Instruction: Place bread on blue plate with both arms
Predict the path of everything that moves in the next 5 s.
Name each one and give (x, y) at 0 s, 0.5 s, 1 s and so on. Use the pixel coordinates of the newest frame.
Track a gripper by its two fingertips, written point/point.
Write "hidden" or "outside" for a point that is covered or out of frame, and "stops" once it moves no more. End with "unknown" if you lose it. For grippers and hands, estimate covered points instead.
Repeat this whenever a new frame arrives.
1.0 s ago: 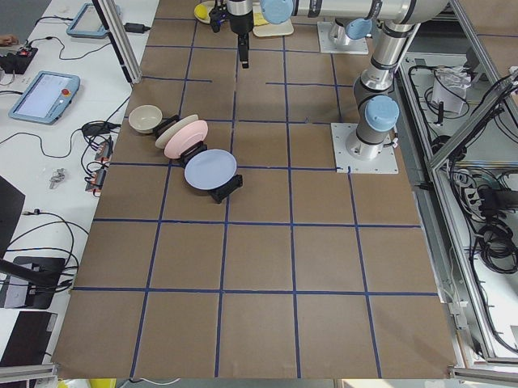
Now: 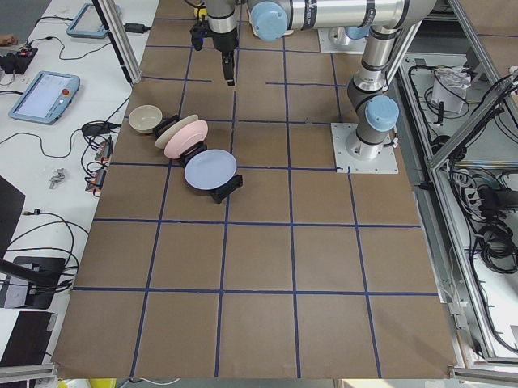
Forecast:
blue plate: (210, 169) (210, 169) (210, 169) (210, 169) (210, 169) (211, 168) (216, 164) (221, 159) (232, 135) (247, 102) (245, 94)
left gripper: (231, 86)/(229, 82) (216, 132)/(215, 128) (201, 177)/(202, 174) (196, 189)/(198, 185) (196, 188)/(197, 185) (196, 186)/(197, 183) (199, 181)/(201, 177) (203, 175)/(204, 171) (217, 148)/(218, 144) (237, 111)/(237, 107) (236, 102)/(236, 98)

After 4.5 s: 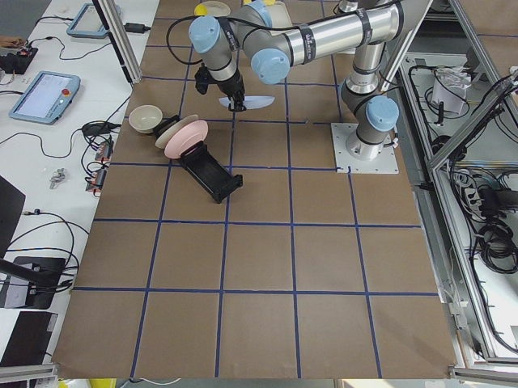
blue plate: (247, 102) (245, 94) (244, 87) (242, 79) stops
yellow bread: hidden hidden hidden (253, 16) hidden hidden (230, 69) stops
left gripper: (237, 111)/(237, 107) (236, 102)/(236, 98) (236, 93)/(236, 89) (235, 84)/(235, 81) (232, 86)/(232, 82) (239, 81)/(239, 78) (248, 75)/(247, 72) (248, 72)/(247, 69) (249, 70)/(247, 66) (250, 67)/(248, 64) (250, 65)/(248, 62)
right gripper: (259, 19)/(258, 15) (255, 19)/(255, 15) (251, 18)/(251, 14) (247, 18)/(247, 14) (234, 35)/(234, 31) (230, 54)/(230, 49) (229, 71)/(229, 65) (228, 66)/(228, 60) outside outside outside

